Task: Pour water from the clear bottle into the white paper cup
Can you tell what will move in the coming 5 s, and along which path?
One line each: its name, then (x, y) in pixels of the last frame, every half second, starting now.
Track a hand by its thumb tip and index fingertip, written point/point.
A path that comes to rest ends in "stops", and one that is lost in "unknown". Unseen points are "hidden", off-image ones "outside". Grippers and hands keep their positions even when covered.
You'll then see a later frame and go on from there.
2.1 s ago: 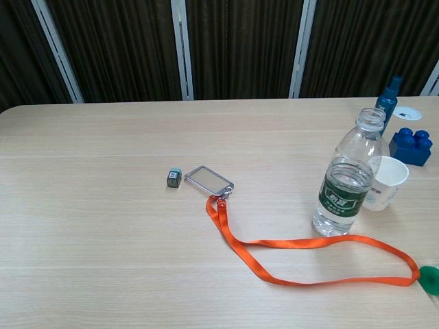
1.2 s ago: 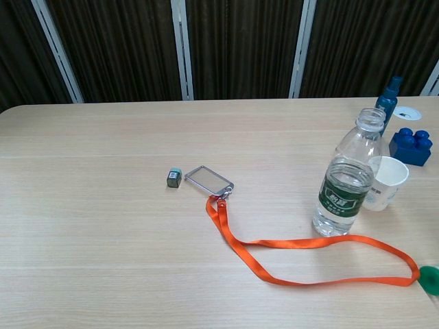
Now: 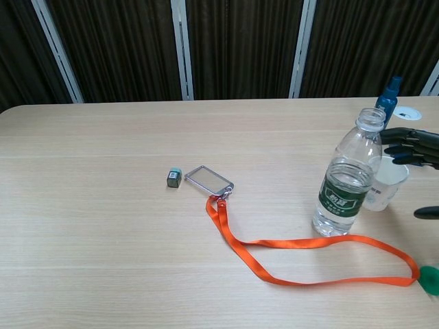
clear plastic water bottle: (348, 177) (348, 177) (348, 177) (347, 177) (345, 175) (344, 172) (359, 149) (431, 120) hidden hidden (434, 134)
five-fingered robot hand: (414, 214)/(378, 134) (380, 199)/(352, 126) (354, 196)/(330, 127) (335, 198)/(316, 130) (327, 193)/(312, 141) (324, 184)/(311, 158) (335, 163)/(322, 141) (427, 103)/(414, 81) outside outside outside

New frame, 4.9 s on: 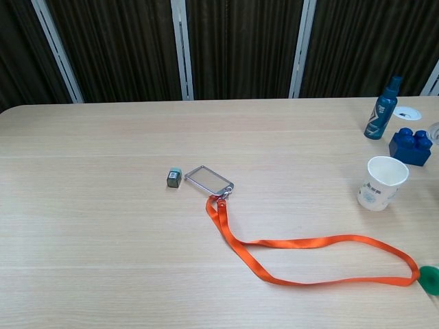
clear plastic water bottle: (435, 134) (427, 136) (425, 139) (425, 141) (425, 141) (425, 142) (425, 143) (425, 143) (427, 129) (431, 100) (435, 101)
five-fingered robot hand: outside (438, 147)/(436, 120) (438, 147)/(434, 121) (438, 148)/(434, 123) (438, 149)/(434, 123) (438, 149)/(435, 123) (438, 149)/(435, 123) (438, 148)/(435, 123) (438, 147)/(435, 122) outside (438, 89)/(420, 77)

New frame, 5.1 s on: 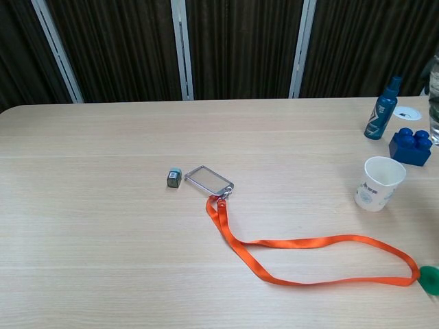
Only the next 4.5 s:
clear plastic water bottle: (436, 101) (401, 97) (340, 128) (304, 156) (304, 163) (308, 166) (312, 170) (317, 173) stops
five-fingered robot hand: (438, 89)/(420, 77) (377, 107)/(365, 86) (314, 147)/(303, 127) (283, 173)/(273, 154) (282, 177)/(274, 159) (286, 178)/(275, 154) (295, 180)/(283, 137) (309, 181)/(297, 114) (352, 181)/(326, 101) outside

